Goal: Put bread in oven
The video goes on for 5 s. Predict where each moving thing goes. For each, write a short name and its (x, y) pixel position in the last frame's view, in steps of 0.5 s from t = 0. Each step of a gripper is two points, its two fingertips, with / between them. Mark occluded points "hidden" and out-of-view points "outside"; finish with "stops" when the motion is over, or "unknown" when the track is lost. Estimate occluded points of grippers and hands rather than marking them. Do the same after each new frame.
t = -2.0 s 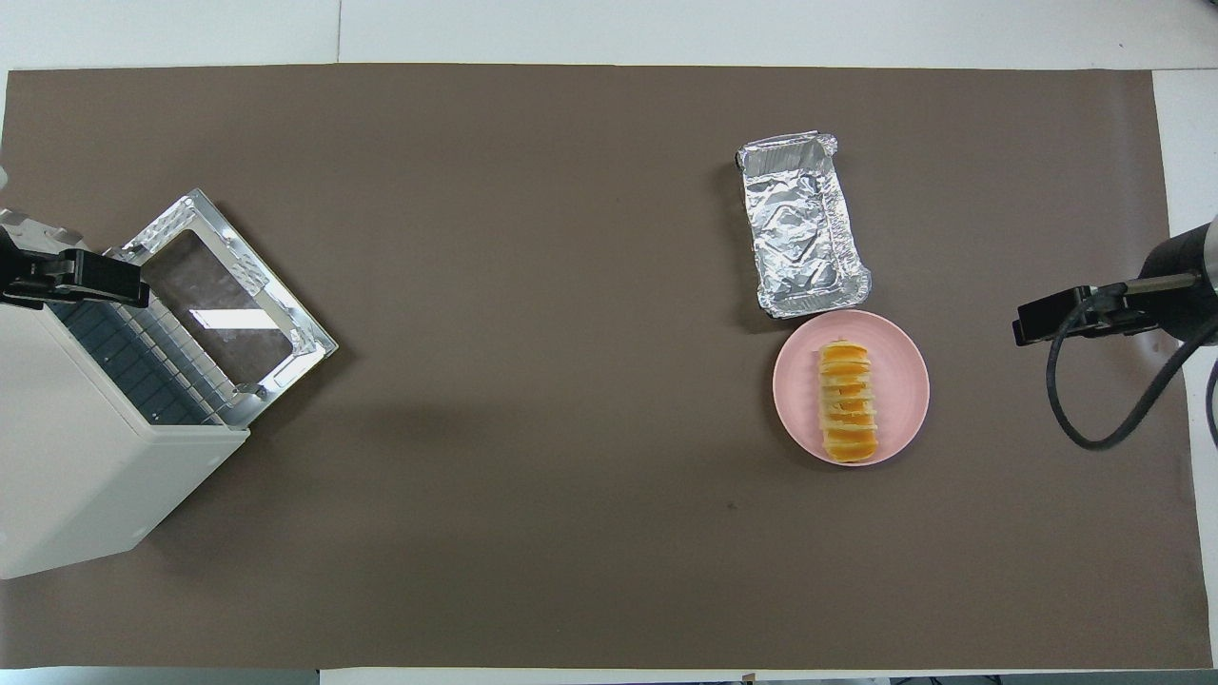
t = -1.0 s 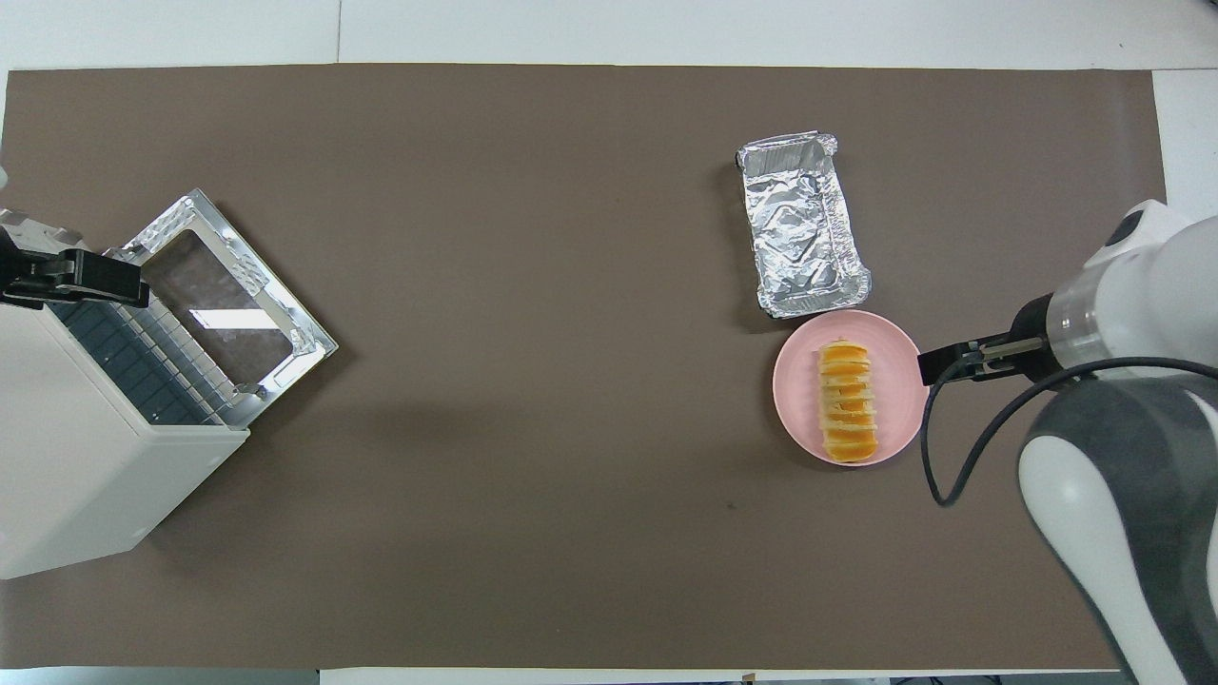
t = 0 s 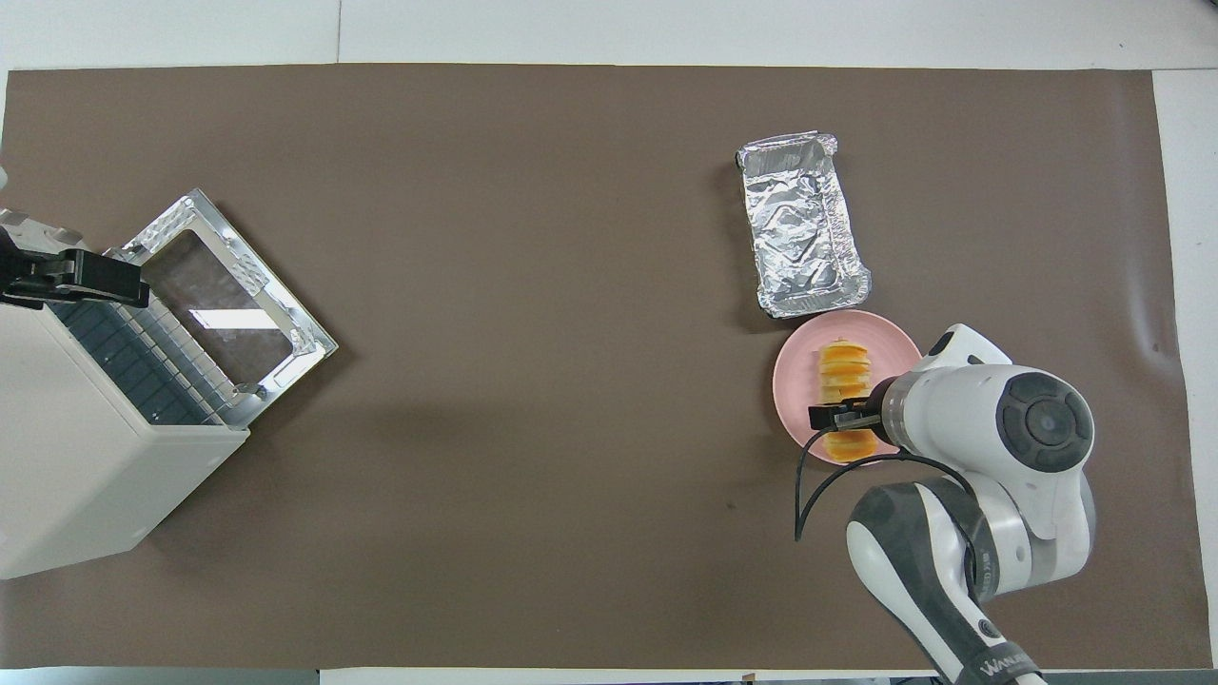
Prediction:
ridged golden bread loaf: (849, 401) (849, 401) (847, 400) (847, 392) (848, 387) (867, 349) (855, 276) (823, 223) (802, 224) (799, 228) (793, 232)
robot's right gripper: (890, 401)/(822, 410) (880, 391)/(814, 402) (874, 387)/(816, 396) (851, 382)/(832, 384) (854, 366)/(845, 367) (868, 341)/(858, 342) (853, 269)/(844, 270) (824, 214)/(816, 215) (802, 215)/(794, 217) (818, 219)/(781, 225) (863, 197)/(798, 208)

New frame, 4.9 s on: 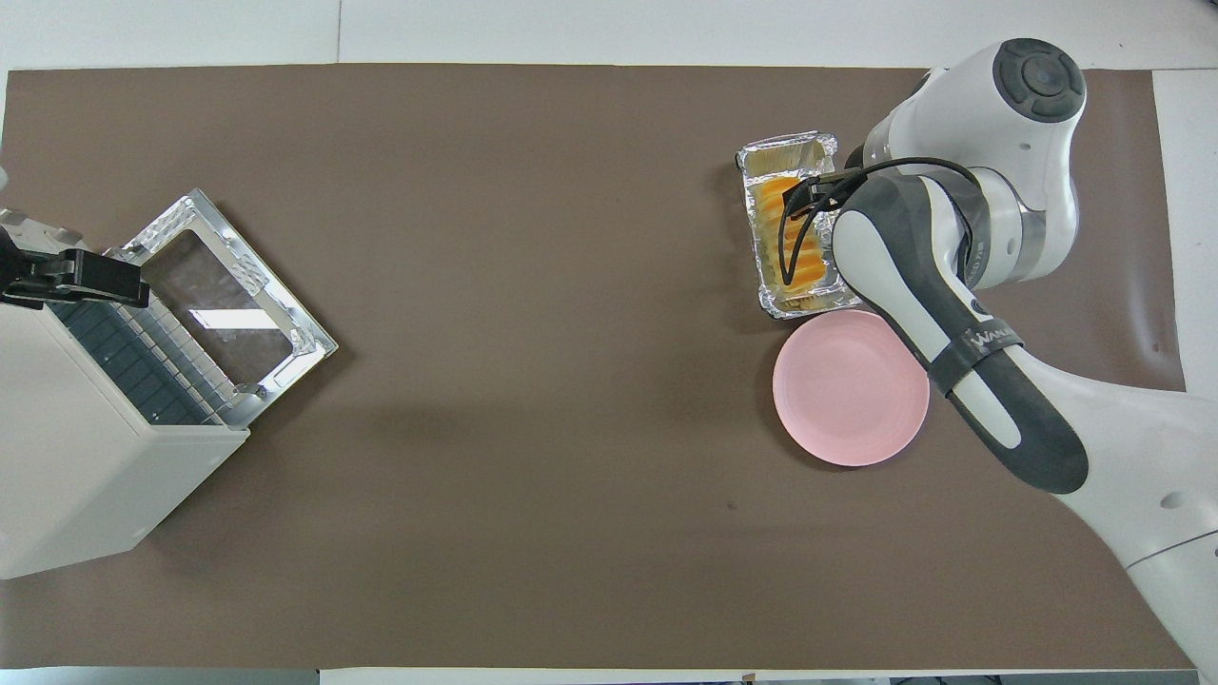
ridged golden bread loaf: (794, 232) (790, 232) (790, 232) (796, 234) (750, 239) (626, 273) (515, 317) stops
aluminium foil tray: (803, 225) (803, 225) (803, 225) (806, 226) (757, 230) (628, 265) (513, 311) (520, 314) stops
robot's right gripper: (857, 202)/(791, 212) (872, 202)/(810, 219) (862, 214)/(827, 223) (843, 220)/(842, 221) (825, 224)/(824, 224) (675, 250)/(673, 250) (554, 324)/(553, 324) (570, 314)/(565, 314) (609, 310)/(561, 307) (765, 268)/(687, 266) (916, 251)/(835, 269)

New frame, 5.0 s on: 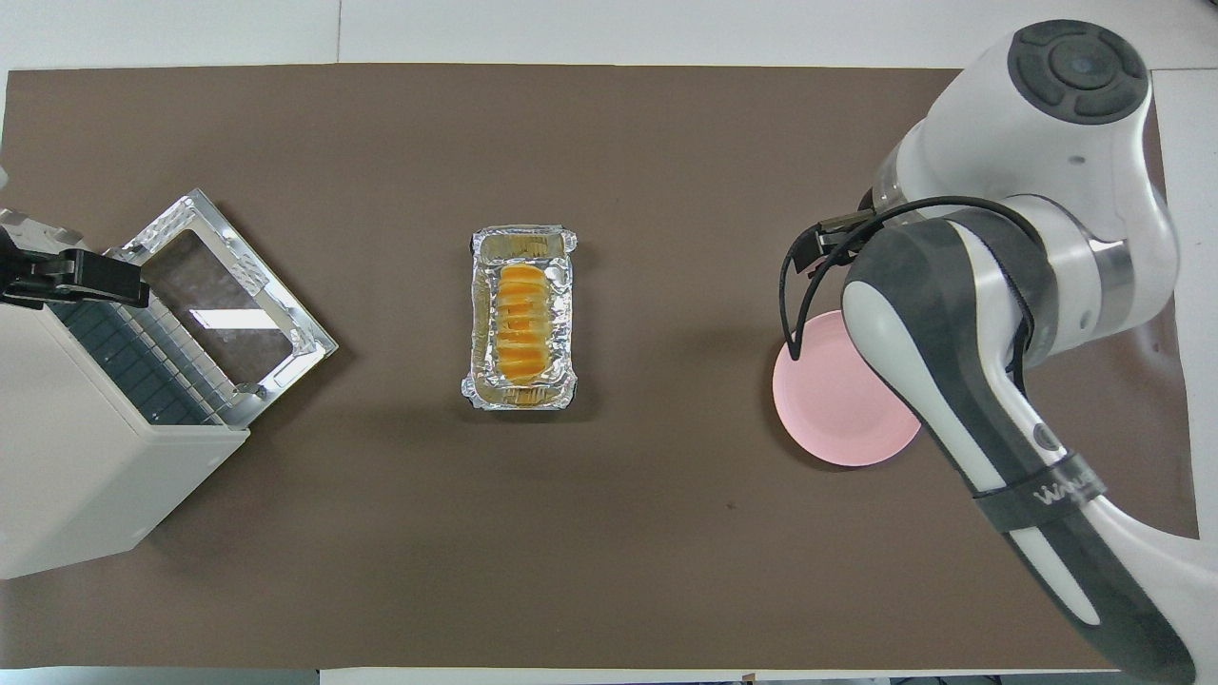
robot's left gripper: (136, 294)/(36, 297) (136, 294)/(36, 297) (136, 294)/(36, 297) (136, 294)/(36, 297) (168, 295)/(68, 293) (297, 296)/(201, 292) (537, 312)/(456, 314) (610, 340)/(541, 342) (601, 338)/(551, 338) (590, 333)/(554, 332) (571, 329)/(570, 329)
robot's right gripper: (909, 251)/(828, 269) (1048, 271)/(960, 296) (1135, 308)/(1037, 326) (1158, 318)/(1060, 330) (1175, 328)/(1073, 342) stops

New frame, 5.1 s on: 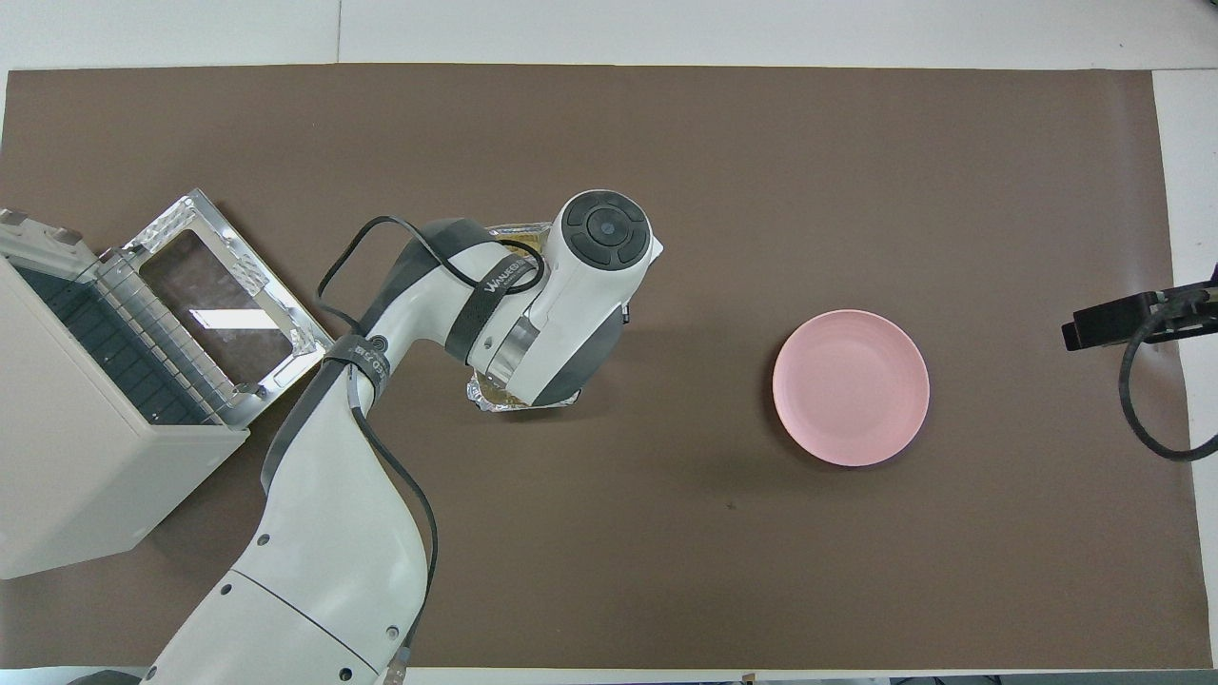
ridged golden bread loaf: hidden hidden hidden (230, 268) (194, 294) (170, 328) (161, 340) (147, 340) (125, 345) (121, 350) (118, 356)
aluminium foil tray: (525, 316) (423, 299) (321, 282) (219, 264) (182, 292) (156, 325) (149, 336) (136, 333) (115, 333) (109, 336) (105, 341)
robot's left gripper: (568, 327)/(567, 327) (486, 274)/(485, 275) (332, 227)/(331, 227) (249, 226)/(248, 227) (214, 251)/(213, 251) (208, 292)/(208, 292) (204, 303)/(203, 303) (182, 303)/(181, 304) (156, 304)/(155, 305) (151, 314)/(150, 315) (153, 323)/(152, 324)

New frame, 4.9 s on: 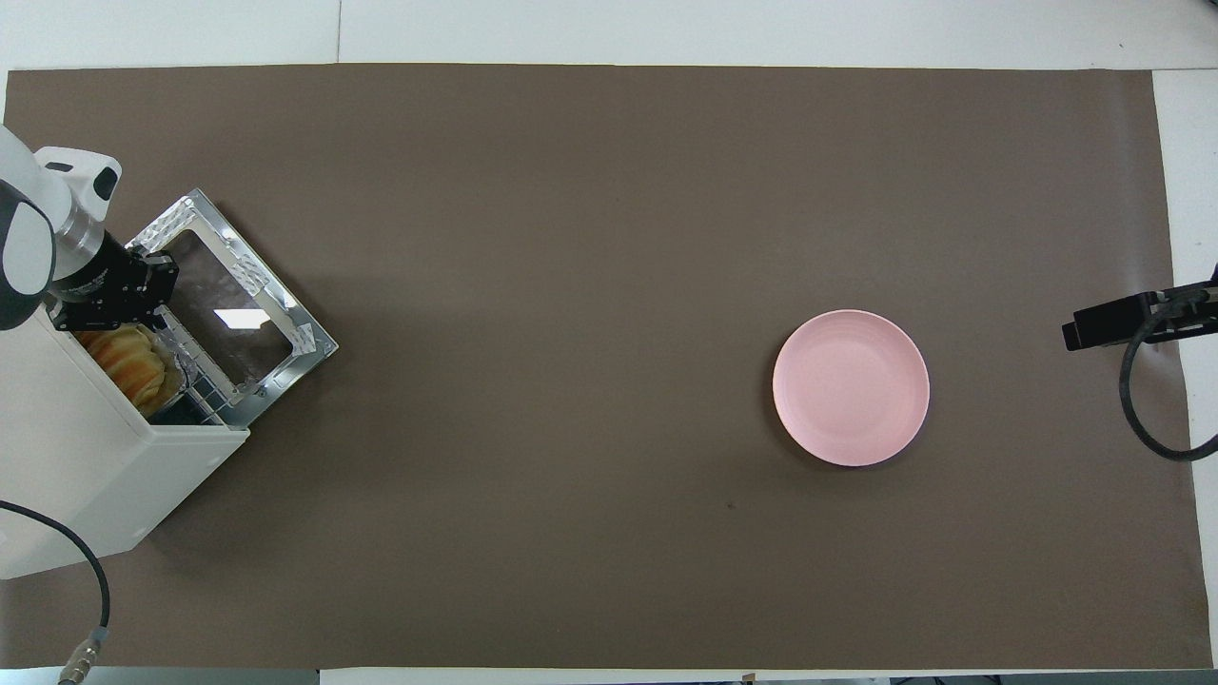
robot's left gripper: (153, 323)/(153, 323) (156, 322)/(147, 327) (188, 293)/(122, 328) (194, 283)/(118, 323) (208, 248)/(132, 289) (176, 220)/(88, 253) (80, 265)/outside (98, 266)/outside (150, 278)/(52, 286) (170, 296)/(72, 302) (170, 303)/(72, 308)

